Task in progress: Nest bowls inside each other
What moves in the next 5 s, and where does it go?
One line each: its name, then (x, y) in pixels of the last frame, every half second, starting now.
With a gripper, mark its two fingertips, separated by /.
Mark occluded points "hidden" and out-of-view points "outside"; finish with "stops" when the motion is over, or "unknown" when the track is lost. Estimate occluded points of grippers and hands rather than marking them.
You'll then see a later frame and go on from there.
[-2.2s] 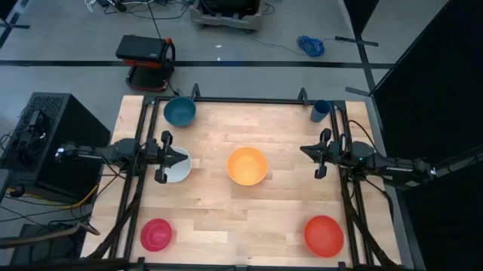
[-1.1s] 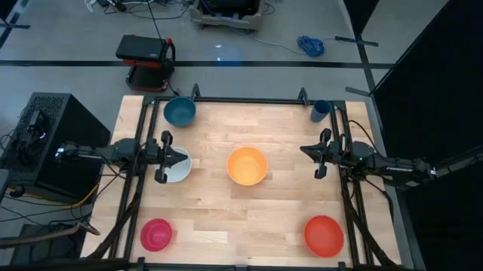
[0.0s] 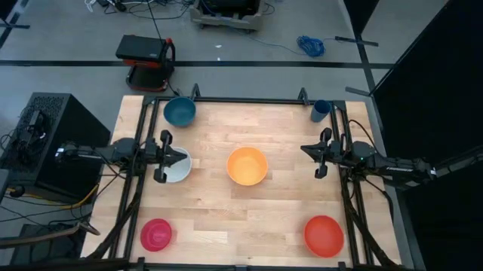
red bowl: (324, 236) (324, 236) (324, 236) (324, 236) (324, 236) (324, 236) (324, 236) (324, 236) (315, 227) (306, 218) (266, 165)
robot's right gripper: (301, 147)/(301, 147) (302, 145)/(302, 145) (302, 152)/(302, 152) (302, 164)/(302, 164) (312, 190)/(312, 190) (320, 204)/(320, 204) (321, 212)/(321, 208) (320, 220)/(321, 208) (318, 215)/(318, 209) (304, 198)/(304, 198) (271, 152)/(271, 152)

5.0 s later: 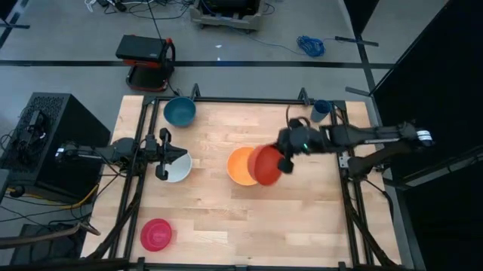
red bowl: (266, 165) (251, 151) (253, 158) (253, 159) (252, 161) (251, 163) (249, 163) stops
robot's left gripper: (187, 151)/(187, 152) (187, 152)/(187, 152) (188, 153)/(188, 153) (188, 153)/(188, 153) (189, 153)/(189, 154) (189, 154)/(189, 154) (188, 152)/(188, 152) (187, 144)/(187, 144) (180, 133)/(180, 133) (187, 125)/(187, 125) (185, 125)/(188, 130)
robot's right gripper: (271, 152)/(271, 152) (256, 137)/(256, 137) (257, 145)/(257, 145) (257, 146)/(257, 146) (256, 149)/(256, 149) (254, 150)/(255, 148) (249, 149)/(251, 144) (252, 137)/(253, 133) (259, 138)/(260, 135) (267, 140)/(267, 138) (267, 148)/(266, 144)

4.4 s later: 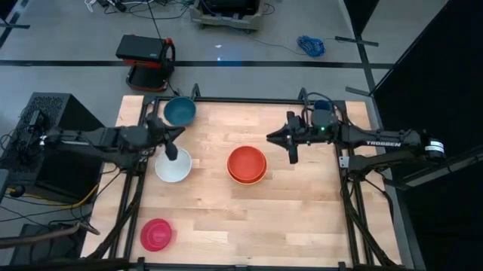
teal bowl: (180, 111) (180, 111) (180, 111) (180, 111) (180, 111) (179, 108) (196, 117) (223, 135) (244, 148) (249, 151) (248, 155)
robot's left gripper: (186, 127)/(186, 127) (186, 126)/(188, 129) (181, 120)/(188, 133) (180, 118)/(187, 127) (182, 120)/(187, 128) (187, 123)/(187, 123) (213, 133)/(213, 133) (227, 160)/(227, 160) (238, 163)/(238, 163) (241, 170)/(241, 170) (240, 171)/(240, 171)
robot's right gripper: (267, 139)/(267, 137) (267, 147)/(266, 143) (267, 151)/(266, 147) (267, 151)/(266, 147) (267, 152)/(267, 148) (267, 152)/(267, 148) (267, 151)/(267, 147) (278, 132)/(279, 128) (290, 131)/(291, 128) stops

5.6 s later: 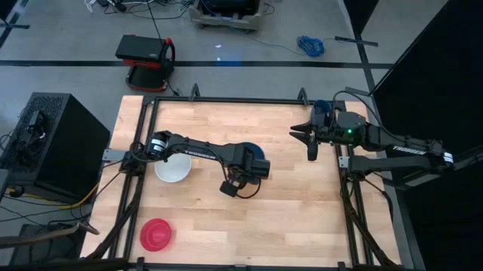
white bowl: (174, 165) (174, 165) (174, 165) (174, 165) (174, 165) (174, 165) (173, 165) (174, 163) (188, 152) (220, 139) (235, 140)
robot's left gripper: (240, 174)/(240, 174) (241, 173)/(239, 175) (239, 166)/(236, 175) (226, 163)/(224, 174) (207, 151)/(209, 161) (183, 165)/(187, 173) (184, 170)/(188, 179) (183, 177)/(184, 179) (197, 172)/(197, 172) (225, 155)/(225, 155) (232, 158)/(232, 158)

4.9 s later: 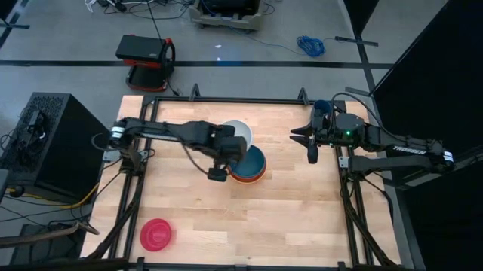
white bowl: (234, 138) (242, 149) (246, 157) stops
robot's left gripper: (231, 156)/(231, 156) (239, 165)/(239, 165) (243, 175)/(243, 175) (244, 175)/(244, 175) (244, 173)/(244, 173) (243, 173)/(243, 173) (243, 174)/(243, 174) (241, 175)/(241, 175) (243, 175)/(243, 176) (244, 172)/(244, 174) (249, 167)/(247, 173)

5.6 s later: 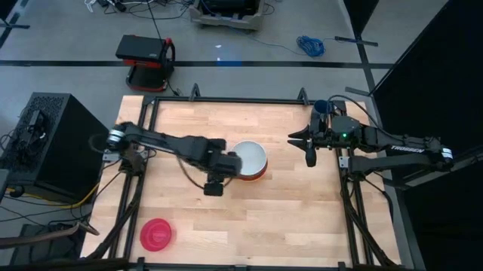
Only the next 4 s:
pink bowl: (156, 235) (156, 235) (156, 235) (156, 235) (156, 235) (159, 232) (176, 218) (201, 199) (223, 177)
robot's left gripper: (223, 167)/(223, 174) (197, 186)/(198, 193) (172, 205)/(174, 214) (160, 211)/(164, 223) (156, 211)/(159, 223) (159, 215)/(161, 222) (171, 216)/(171, 216) (203, 190)/(203, 190) (224, 159)/(224, 159)

